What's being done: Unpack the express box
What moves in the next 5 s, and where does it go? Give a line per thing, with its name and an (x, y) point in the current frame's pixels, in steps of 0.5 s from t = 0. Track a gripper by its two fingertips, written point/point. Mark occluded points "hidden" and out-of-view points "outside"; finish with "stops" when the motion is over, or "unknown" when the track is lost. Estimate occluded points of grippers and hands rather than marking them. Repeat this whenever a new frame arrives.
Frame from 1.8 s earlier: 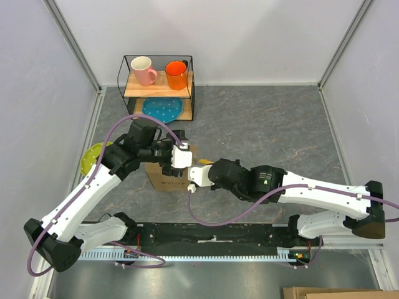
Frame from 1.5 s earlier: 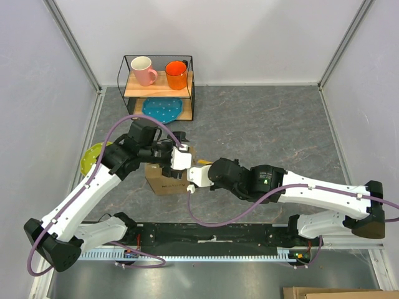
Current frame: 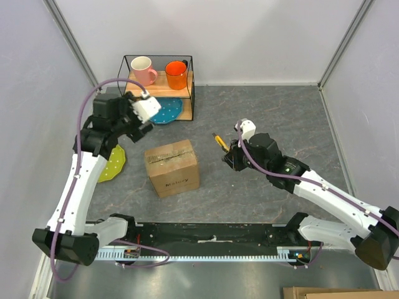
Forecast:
yellow utility knife: (222, 145) (212, 159) (206, 149) (205, 146) (205, 147) (204, 148) (198, 143) (190, 137) (205, 128) (199, 151) (190, 171)
robot's left gripper: (130, 108)/(145, 126) (126, 136)/(139, 150) (142, 145)/(153, 160) (150, 159)/(158, 174) (152, 158)/(162, 174) (145, 171)/(153, 188) (154, 181)/(158, 200) (160, 175)/(165, 192) (150, 159)/(157, 182) (162, 143)/(166, 170) (177, 152)/(173, 179)
robot's right gripper: (223, 158)/(225, 157) (212, 172)/(213, 172) (200, 161)/(202, 162) (192, 138)/(194, 139) (188, 132)/(190, 132) (207, 147)/(208, 147) (186, 159)/(188, 159) (182, 146)/(183, 146) (208, 131)/(210, 131) (202, 173)/(203, 171) (199, 183)/(199, 181)

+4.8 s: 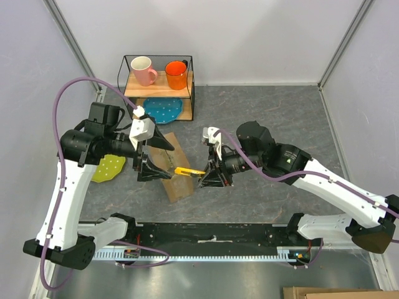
yellow utility knife: (191, 173) (188, 170) (191, 160) (194, 149) (193, 126) (193, 125) (191, 129) (197, 133) (209, 138) (212, 143) (190, 138)
robot's left gripper: (175, 150)/(172, 176) (180, 156)/(177, 174) (184, 166)/(184, 166) (183, 158)/(183, 158) (180, 130)/(180, 130) (176, 131)/(176, 131) (175, 138)/(175, 138) (175, 139)/(175, 139) (168, 115)/(170, 135) (155, 152)/(156, 179) (160, 162)/(159, 186)
robot's right gripper: (198, 184)/(199, 182) (195, 181)/(195, 179) (196, 175)/(197, 173) (207, 155)/(216, 134) (207, 155)/(218, 135) (183, 139)/(193, 120) (173, 132)/(177, 120) (173, 129)/(174, 128) (203, 136)/(204, 135) (208, 137)/(210, 136) (182, 129)/(184, 128)

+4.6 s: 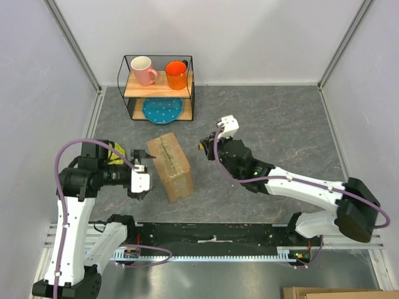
yellow utility knife: (208, 145) (182, 136) (179, 135) (198, 140) (222, 146) (216, 147) (209, 147) (209, 147) (208, 148) (207, 150) (205, 150)
robot's left gripper: (156, 158)/(156, 185) (162, 157)/(162, 181) (172, 156)/(172, 179) (171, 158)/(171, 180) (168, 150)/(172, 171) (169, 141)/(173, 167) (176, 143)/(176, 168) stops
robot's right gripper: (203, 139)/(205, 138) (177, 129)/(179, 128) (168, 129)/(170, 129) (225, 119)/(228, 119) (221, 140)/(223, 141) (210, 142)/(211, 142) (206, 141)/(207, 142) (206, 141)/(207, 142) (205, 143)/(206, 143) (204, 144)/(205, 145) (202, 144)/(204, 145)

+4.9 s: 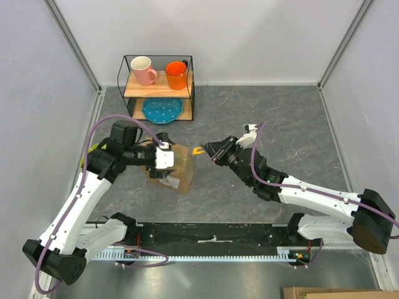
brown cardboard box: (167, 164) (163, 167) (160, 170) (158, 172) (158, 172) (154, 181) (149, 194) (155, 196) (165, 191) (170, 190) (171, 192)
yellow utility knife: (206, 149) (202, 152) (198, 155) (195, 157) (194, 161) (192, 170) (190, 180) (198, 178) (208, 166) (219, 161) (231, 160)
robot's left gripper: (176, 145)/(175, 169) (175, 148)/(175, 171) (176, 151)/(175, 174) (177, 152)/(175, 176) (176, 155)/(175, 178) (176, 156)/(175, 179) (174, 160)/(173, 182) (170, 151)/(171, 171) (172, 148)/(172, 167) (177, 149)/(177, 169) (166, 165)/(166, 184)
robot's right gripper: (203, 144)/(204, 145) (198, 148)/(199, 149) (195, 151)/(196, 152) (194, 154)/(195, 154) (191, 158)/(192, 158) (188, 160)/(190, 160) (180, 173)/(181, 172) (191, 190)/(193, 189) (211, 164)/(212, 164) (211, 138)/(212, 138) (242, 150)/(243, 151)

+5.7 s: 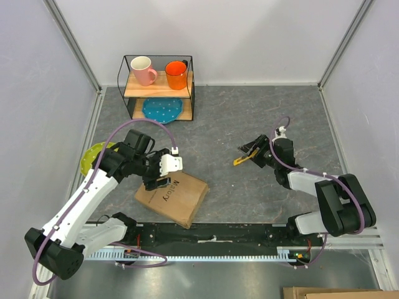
robot's left gripper: (166, 168)/(167, 185) (165, 167)/(167, 183) (147, 157)/(152, 167) (150, 164)/(154, 173) (150, 163)/(154, 171) (150, 163)/(154, 171) (150, 163)/(154, 171) (152, 163)/(155, 171) (152, 164)/(155, 171) (154, 164)/(157, 171) (156, 165)/(158, 172)
robot's right gripper: (239, 147)/(248, 155) (260, 134)/(277, 142) (228, 165)/(242, 163) (211, 189)/(220, 184) (202, 193)/(207, 193) (199, 195)/(203, 195) (200, 193)/(204, 190) (201, 189)/(205, 186) (207, 187)/(211, 184) (202, 181)/(206, 178) (205, 189)/(209, 186)

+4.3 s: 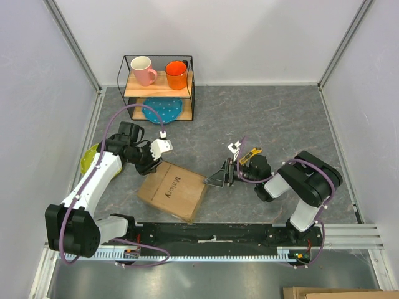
brown cardboard box: (173, 192) (173, 193) (174, 194) (174, 194) (175, 195) (175, 195) (176, 195) (176, 196) (176, 197) (179, 196) (182, 194)
robot's left gripper: (154, 164)/(156, 171) (155, 165)/(157, 172) (156, 165)/(158, 172) (156, 165)/(158, 172) (157, 166)/(159, 172) (157, 166)/(159, 172) (158, 167)/(160, 173) (160, 167)/(162, 173) (163, 167)/(164, 172) (168, 165)/(169, 170) (173, 164)/(174, 169)
robot's right gripper: (204, 182)/(208, 178) (203, 185)/(207, 182) (207, 191)/(210, 188) (207, 192)/(210, 189) (209, 190)/(210, 190) (213, 194)/(213, 194) (211, 193)/(216, 188) (206, 193)/(208, 189) (210, 193)/(210, 192) (212, 197)/(215, 185) (211, 207)/(214, 197)

